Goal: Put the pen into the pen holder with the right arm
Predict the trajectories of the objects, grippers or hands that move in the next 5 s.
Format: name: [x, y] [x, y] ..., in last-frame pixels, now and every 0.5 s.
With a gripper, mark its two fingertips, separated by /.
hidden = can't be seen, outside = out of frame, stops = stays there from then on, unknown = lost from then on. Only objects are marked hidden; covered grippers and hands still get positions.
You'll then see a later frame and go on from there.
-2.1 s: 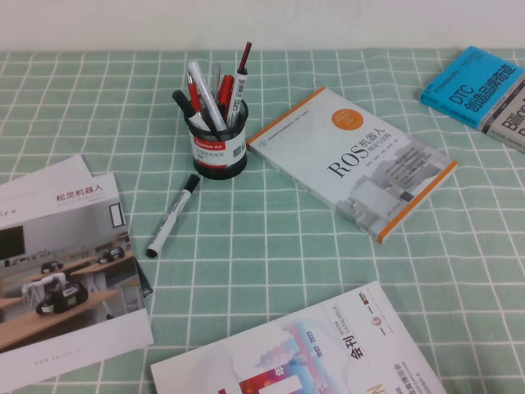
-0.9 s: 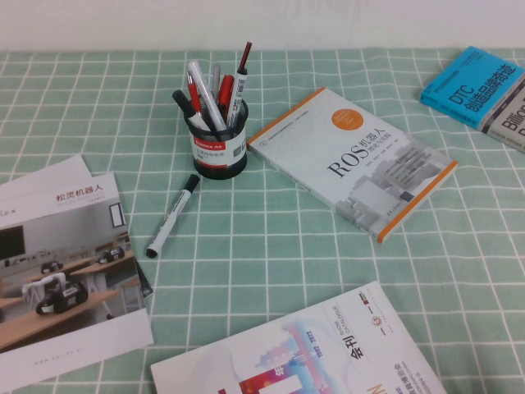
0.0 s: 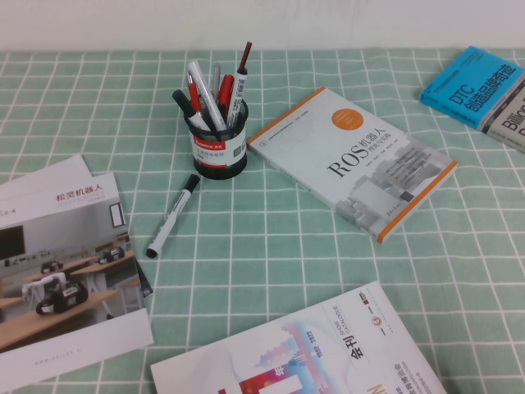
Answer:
white marker pen with black cap: [173, 216] [173, 216] [173, 216] [173, 216] [173, 216] [173, 216] [176, 217] [178, 217] [187, 221] [192, 219] [175, 198]
robot's right gripper: outside outside outside [457, 267]/[457, 267] [263, 228]/[267, 228] [158, 195]/[192, 202] [154, 210]/[187, 216] [167, 212]/[199, 215] [179, 223]/[205, 222] [191, 226]/[200, 225] [170, 217]/[180, 216]

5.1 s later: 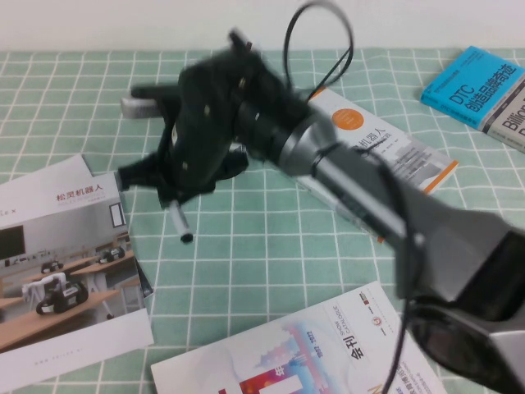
white marker pen with black cap: [171, 193] [222, 136] [245, 78] [230, 56] [214, 73] [210, 93] [207, 106] [205, 114] stops
robot's right gripper: [166, 200]/[176, 199] [215, 144]/[227, 140] [253, 81]/[264, 78] [231, 66]/[241, 62] [205, 71]/[214, 67] [208, 98]/[216, 94] [204, 109]/[223, 103] [207, 72]/[229, 65] [310, 34]/[310, 34] [486, 206]/[486, 206] outside

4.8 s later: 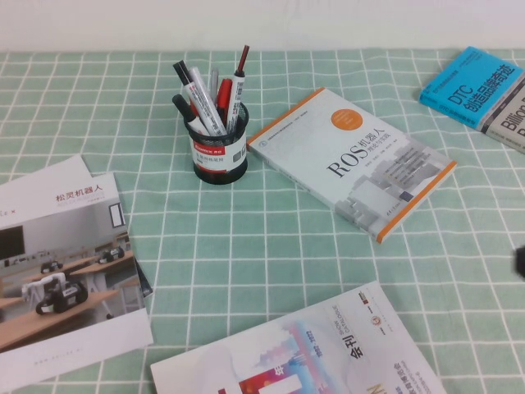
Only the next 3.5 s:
robot's right gripper: [517, 256]/[517, 256] outside outside outside outside stops

